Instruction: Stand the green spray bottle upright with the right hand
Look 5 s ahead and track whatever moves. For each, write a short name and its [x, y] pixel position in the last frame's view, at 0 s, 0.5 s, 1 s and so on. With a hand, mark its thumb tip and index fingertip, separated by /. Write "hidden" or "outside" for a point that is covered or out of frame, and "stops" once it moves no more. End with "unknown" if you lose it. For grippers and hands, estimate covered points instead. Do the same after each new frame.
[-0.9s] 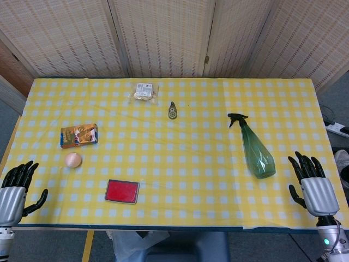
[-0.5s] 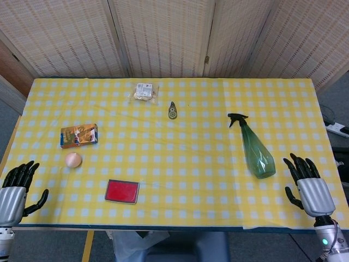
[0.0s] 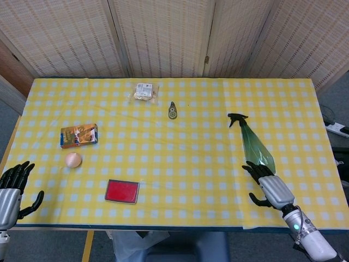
green spray bottle: [255, 150] [258, 148] [269, 143] [273, 137] [273, 136] [273, 135] [273, 135] [273, 136] [268, 129] [244, 118] [231, 128]
left robot hand: [43, 192]/[34, 164] [41, 191]/[32, 164] [42, 190]/[33, 163] [43, 190]/[34, 164] [41, 190]/[33, 163] [36, 189]/[29, 162] [30, 187]/[23, 161] [29, 187]/[23, 160] [30, 187]/[23, 160] [32, 188]/[25, 161] [33, 188]/[26, 162]
right robot hand: [250, 194]/[243, 166] [248, 193]/[241, 168] [264, 184]/[259, 159] [274, 171]/[271, 146] [269, 151]/[267, 126] [262, 138]/[261, 113] [260, 138]/[259, 115] [263, 140]/[261, 120] [258, 132]/[257, 114] [238, 123]/[240, 104] [227, 130]/[234, 111]

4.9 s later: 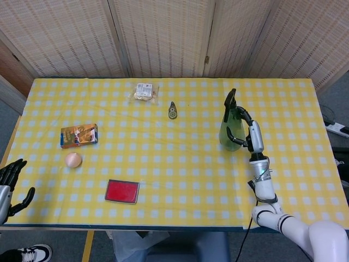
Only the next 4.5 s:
green spray bottle: [231, 126] [228, 139] [232, 141] [237, 143] [242, 146] [251, 144] [247, 142] [247, 142] [251, 141] [250, 141]
right robot hand: [227, 127]/[236, 108] [223, 144]/[228, 124] [230, 145]/[236, 123] [237, 148]/[244, 125] [242, 152]/[248, 127] [252, 152]/[260, 125] [256, 150]/[264, 123] [262, 156]/[272, 127] [274, 166]/[286, 135] [287, 177]/[290, 147]

